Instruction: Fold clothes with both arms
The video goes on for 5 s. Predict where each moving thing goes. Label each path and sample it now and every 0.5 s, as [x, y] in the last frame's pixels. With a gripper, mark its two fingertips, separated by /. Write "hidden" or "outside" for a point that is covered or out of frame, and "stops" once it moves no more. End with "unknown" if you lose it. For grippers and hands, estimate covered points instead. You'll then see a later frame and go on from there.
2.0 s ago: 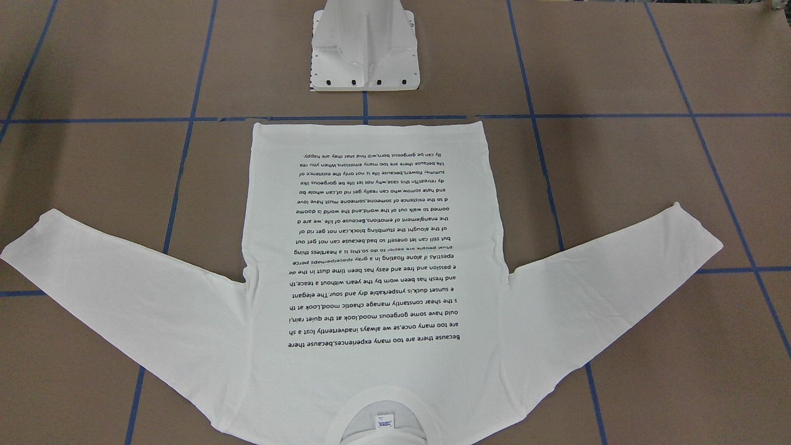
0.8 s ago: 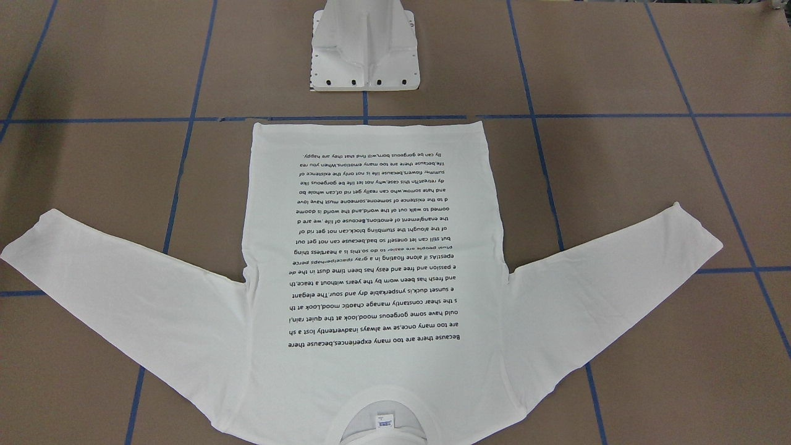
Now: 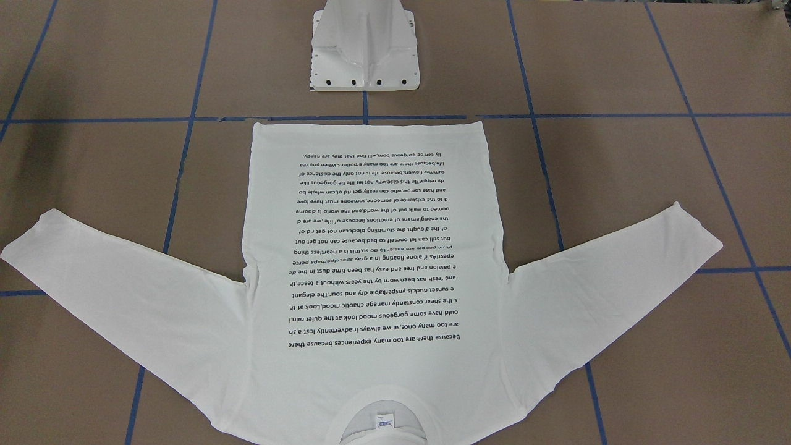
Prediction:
white long-sleeve shirt with black text: [368, 300] [368, 300] [368, 300] [368, 300] [368, 300] [368, 300] [368, 300] [368, 300] [372, 299] [385, 300] [398, 300]
robot's right gripper: outside [18, 249]/outside [24, 248]/outside [24, 249]/outside [27, 250]/outside [29, 250]/[3, 253] [19, 252]/[19, 252] [8, 249]/[8, 249] [34, 239]/[33, 239] [140, 244]/[139, 244] [320, 282]/[319, 282]

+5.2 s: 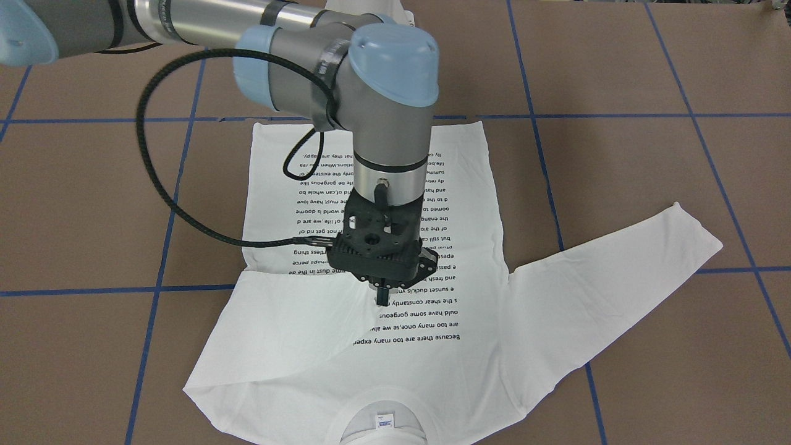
robot's left gripper: outside outside outside outside outside/[788, 188] [773, 220]/[726, 200] [725, 222]/[684, 201] [701, 222]/[665, 202] [690, 221]/[657, 202] [678, 216]/[664, 208] [674, 210]/[673, 210]
robot's right gripper: [381, 301]/[380, 301] [419, 320]/[417, 320] [453, 327]/[434, 323] [472, 326]/[412, 315] [375, 310]/[312, 308] [222, 262]/[159, 274] [172, 234]/[110, 246] stops

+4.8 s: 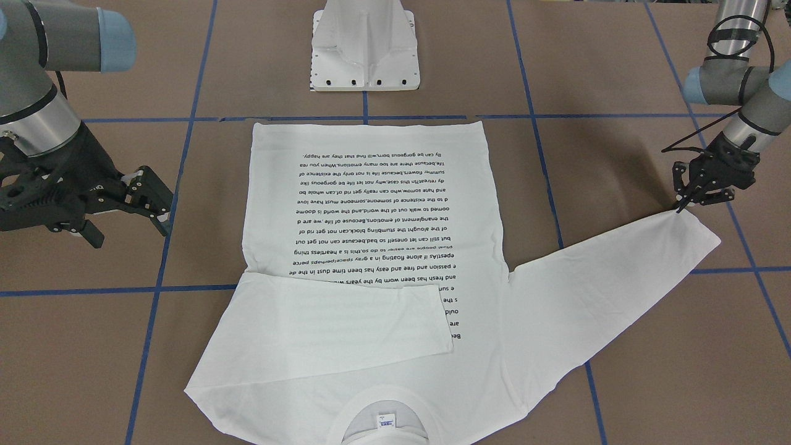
white long-sleeve shirt with black text: [404, 300] [400, 302] [395, 302] [384, 301] [373, 299] stops
robot's left gripper: [674, 211]/[673, 210] [673, 221]/[672, 220] [639, 276]/[638, 276] [531, 328]/[530, 328] [382, 315]/[380, 314] [309, 262]/[308, 262] [340, 273]/[308, 260] [464, 279]/[419, 255] [559, 275]/[514, 245] [573, 274]/[527, 245] [573, 275]/[528, 246]
robot's right gripper: [167, 232]/[105, 243] [167, 232]/[105, 243] [168, 233]/[106, 243] [167, 234]/[106, 244] [166, 235]/[105, 245] [165, 236]/[104, 246] [181, 243]/[120, 252] [270, 266]/[213, 269] [341, 296]/[290, 294] [352, 281]/[314, 284] [330, 274]/[300, 282]

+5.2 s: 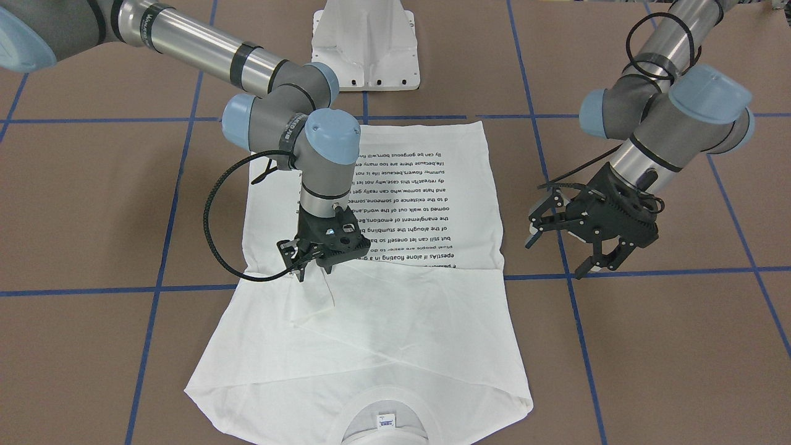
robot's left gripper: [574, 275]/[528, 247] [575, 274]/[530, 246] [574, 273]/[529, 245] [572, 272]/[527, 245] [570, 270]/[525, 244] [540, 228]/[499, 206] [515, 162]/[479, 146] [492, 132]/[458, 124] [491, 132]/[460, 128] [488, 133]/[465, 131] [481, 128]/[460, 125]
robot's right gripper: [326, 271]/[300, 279] [320, 271]/[308, 274] [294, 271]/[293, 271] [267, 277]/[257, 280] [268, 280]/[224, 288] [253, 230]/[203, 239] [242, 157]/[200, 162] [243, 138]/[204, 143] stops

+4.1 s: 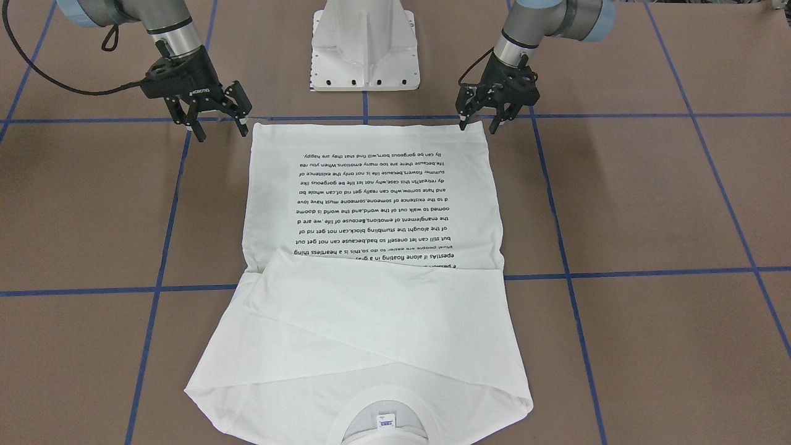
robot's left gripper: [490, 133]/[461, 129] [486, 132]/[464, 130] [479, 128]/[459, 125] [468, 126]/[467, 126] [467, 123]/[466, 123] stops
robot's right gripper: [245, 136]/[206, 141] [246, 136]/[207, 141] [246, 136]/[207, 141] [252, 133]/[213, 139] [268, 133]/[232, 133] [284, 133]/[254, 129] [283, 138]/[256, 133] [278, 139]/[250, 134] [276, 139]/[250, 134] [272, 138]/[254, 135] [269, 138]/[249, 135]

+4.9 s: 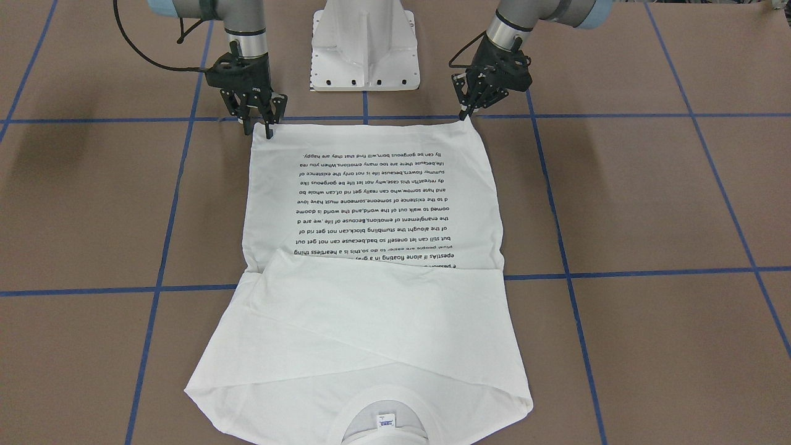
white long-sleeve shirt with black text: [368, 299] [362, 278] [356, 257] [349, 236] [348, 222] [347, 238] [346, 262] [345, 287] [345, 296] stops
robot's left gripper: [463, 120]/[462, 120] [462, 120]/[461, 119] [461, 116]/[460, 115] [468, 79]/[467, 78] [474, 47]/[473, 47] [470, 118]/[469, 118] [491, 201]/[489, 201] [482, 293]/[480, 293] [482, 327]/[481, 327] [477, 326]/[475, 326] [490, 316]/[464, 313]
robot's right gripper: [270, 138]/[250, 135] [268, 137]/[251, 134] [261, 133]/[260, 133] [235, 63]/[234, 63] [224, 42]/[223, 42] [209, 77]/[208, 76] [185, 155]/[183, 154] [187, 246]/[185, 246] [198, 304]/[197, 304] [198, 322]/[197, 321] [212, 321]/[186, 313]

